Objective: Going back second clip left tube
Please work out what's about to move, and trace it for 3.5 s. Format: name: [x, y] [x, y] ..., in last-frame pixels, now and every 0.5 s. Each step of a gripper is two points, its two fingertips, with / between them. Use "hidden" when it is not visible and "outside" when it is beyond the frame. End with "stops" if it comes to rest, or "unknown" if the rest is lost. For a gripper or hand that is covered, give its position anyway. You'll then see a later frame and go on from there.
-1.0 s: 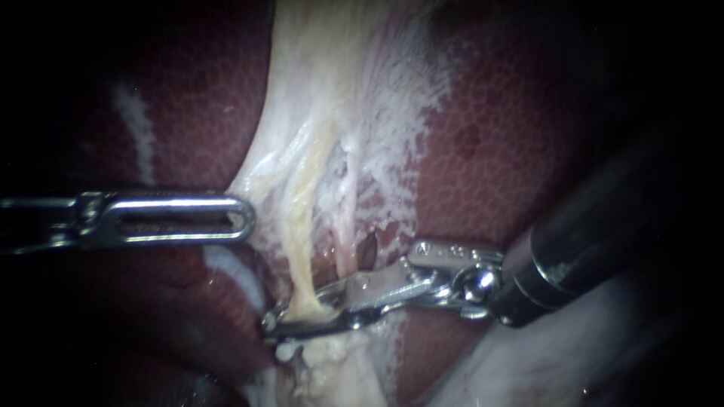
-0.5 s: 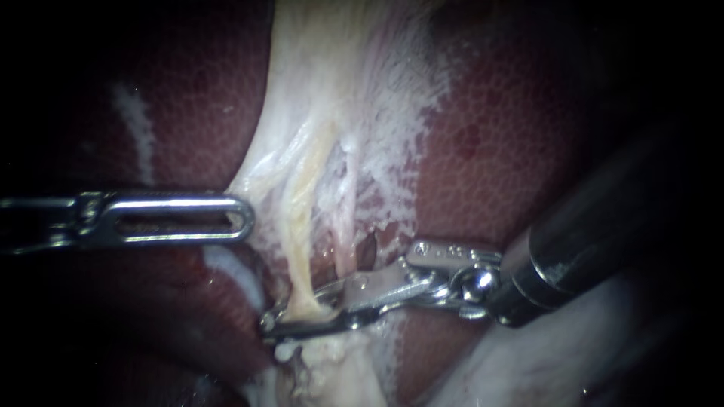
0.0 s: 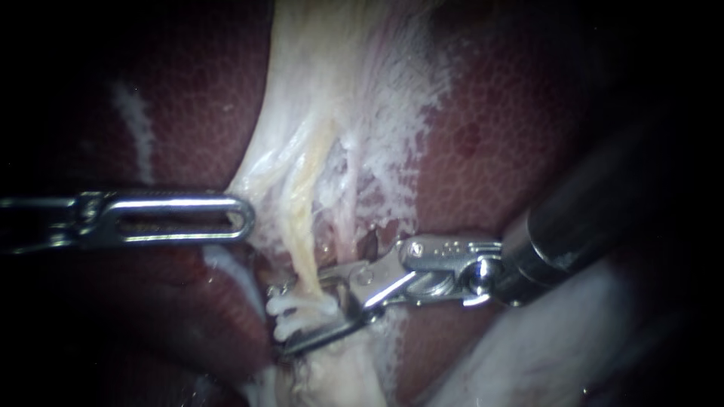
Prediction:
white surgical clip: [302, 304] [303, 304] [305, 305] [307, 305] [307, 304] [312, 304] [322, 304] [327, 304]
white surgical clip: [307, 323] [308, 323] [310, 325] [311, 325] [311, 324] [316, 324] [323, 323] [327, 322]
pale gallbladder with tubes: [325, 129] [325, 129] [325, 129] [325, 129] [325, 129] [328, 129] [335, 131] [342, 132]
left gripper: [252, 222]/[248, 216] [252, 222]/[248, 216] [252, 222]/[248, 216] [252, 222]/[248, 216] [252, 222]/[248, 216] [265, 224]/[260, 219] [291, 231]/[286, 226] [311, 234]/[305, 228]
right gripper: [267, 292]/[279, 353] [262, 280]/[276, 353] [307, 268]/[320, 341] [362, 247]/[374, 322] [433, 211]/[445, 293] [434, 206]/[445, 289] [438, 205]/[449, 287] [440, 205]/[451, 286]

